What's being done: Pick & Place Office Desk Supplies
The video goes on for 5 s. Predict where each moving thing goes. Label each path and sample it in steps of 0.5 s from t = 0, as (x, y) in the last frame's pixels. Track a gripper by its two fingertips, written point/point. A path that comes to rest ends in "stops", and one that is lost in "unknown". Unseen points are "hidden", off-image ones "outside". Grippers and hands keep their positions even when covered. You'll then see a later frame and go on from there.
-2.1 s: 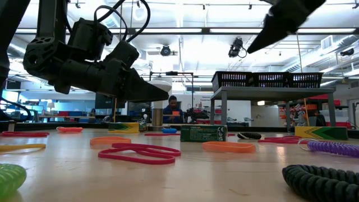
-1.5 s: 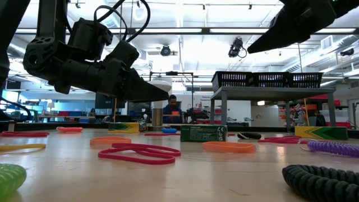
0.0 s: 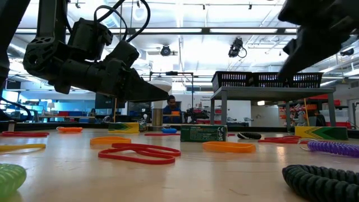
light green coiled keychain: hidden hidden hidden hidden hidden hidden hidden (356, 140) (292, 61) (233, 45) (226, 71)
robot's right gripper: (281, 77)/(280, 78) (326, 97)/(312, 97) outside outside outside outside outside outside (311, 45)/(311, 45) (235, 39)/(235, 39) (229, 67)/(229, 67)

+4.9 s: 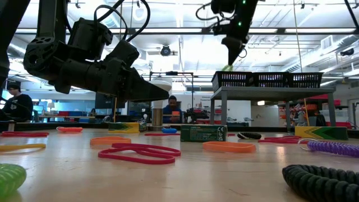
yellow and green crayon box: (204, 134) (204, 134) (204, 134) (204, 134) (204, 134) (204, 134) (203, 134) (203, 134) (203, 131) (205, 123) (207, 117)
robot's left gripper: (168, 96)/(167, 94) (168, 96)/(167, 94) (168, 96)/(167, 94) (168, 95)/(167, 94) (168, 95)/(167, 93) (169, 92)/(168, 90) (170, 92)/(169, 86) (169, 87)/(166, 83) (168, 94)/(167, 90) (164, 121)/(167, 107) (192, 126)/(198, 113)
robot's right gripper: (230, 65)/(230, 65) (227, 75)/(228, 75) (235, 62)/(237, 61) (238, 53)/(238, 53) (239, 63)/(239, 63) (256, 87)/(256, 86) (219, 109)/(220, 110) (214, 125)/(217, 128) (216, 124)/(216, 125) (215, 100)/(215, 100) (215, 88)/(215, 88)

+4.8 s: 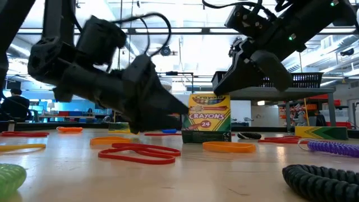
yellow and green crayon box: (207, 119) (208, 114) (217, 113) (226, 111) (229, 111) (229, 109) (227, 101) (225, 93) (230, 56) (247, 41) (257, 64)
robot's left gripper: (181, 124)/(187, 111) (200, 124)/(203, 116) (199, 118)/(202, 118) (219, 120)/(222, 120) (221, 125)/(226, 125) (193, 122)/(194, 120) (177, 125)/(176, 124) (178, 126)/(177, 125) (177, 131)/(175, 132) stops
robot's right gripper: (215, 92)/(215, 92) (215, 84)/(215, 84) (221, 52)/(221, 52) (223, 48)/(223, 49) (225, 50)/(225, 51) (232, 53)/(228, 57) (232, 83)/(223, 86) (233, 103)/(228, 103) (239, 43)/(235, 45) (247, 32)/(246, 33) (261, 67)/(260, 67)

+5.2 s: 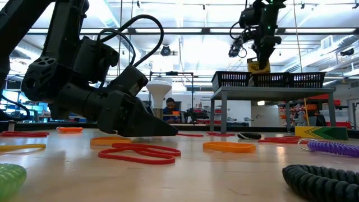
yellow and green crayon box: (259, 71) (256, 71) (254, 73) (255, 75) (254, 75) (257, 76) (259, 76) (259, 76) (257, 76) stops
robot's right gripper: (261, 68)/(260, 69) (258, 70)/(257, 70) (256, 69)/(255, 69) (258, 74)/(256, 74) (257, 73)/(255, 72) (257, 73)/(255, 72) (259, 76)/(257, 75) (257, 76)/(256, 75) (257, 76)/(254, 74) (254, 75)/(252, 73) (251, 72)/(249, 69)

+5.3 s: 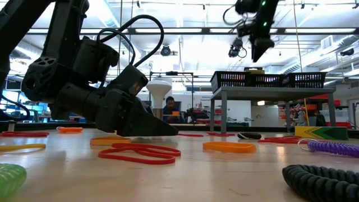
orange rubber wristband: (111, 141) (111, 141) (111, 141) (111, 141) (111, 141) (111, 141) (111, 141) (111, 141) (110, 141) (110, 141) (113, 125)
robot's left gripper: (177, 132)/(175, 132) (177, 132)/(174, 132) (177, 132)/(174, 132) (177, 132)/(174, 132) (177, 132)/(174, 132) (188, 129)/(188, 129) (190, 98)/(190, 98) (124, 83)/(122, 81) (103, 101)/(97, 100) (115, 137)/(112, 140) (86, 142)/(86, 142)
robot's right gripper: (255, 62)/(253, 59) (281, 62)/(281, 62) (282, 79)/(282, 79) (280, 83)/(280, 83) (277, 75)/(277, 75) (271, 55)/(271, 55) (260, 54)/(260, 54) (272, 43)/(272, 43) (280, 59)/(280, 59) (283, 47)/(283, 48) (284, 49)/(284, 49)

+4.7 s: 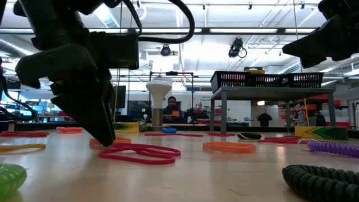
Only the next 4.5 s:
orange rubber wristband: (110, 141) (114, 114) (179, 82) (194, 79) (199, 79) (205, 80) (211, 80) (236, 61) (262, 43) (287, 63)
robot's left gripper: (107, 143)/(104, 145) (110, 102)/(110, 102) (176, 71)/(175, 71) (193, 65)/(193, 65) (195, 60)/(195, 60) (195, 60)/(195, 59) (191, 64)/(192, 62) (189, 57)/(189, 57) (181, 57)/(182, 56) (182, 55)/(182, 54)
robot's right gripper: (284, 48)/(284, 48) (284, 52)/(282, 53) (257, 83)/(256, 83) (230, 78)/(228, 72) (205, 64)/(204, 59) (201, 61)/(200, 61) (213, 72)/(213, 71) (238, 41)/(238, 41) (265, 35)/(265, 35) (286, 57)/(286, 57)

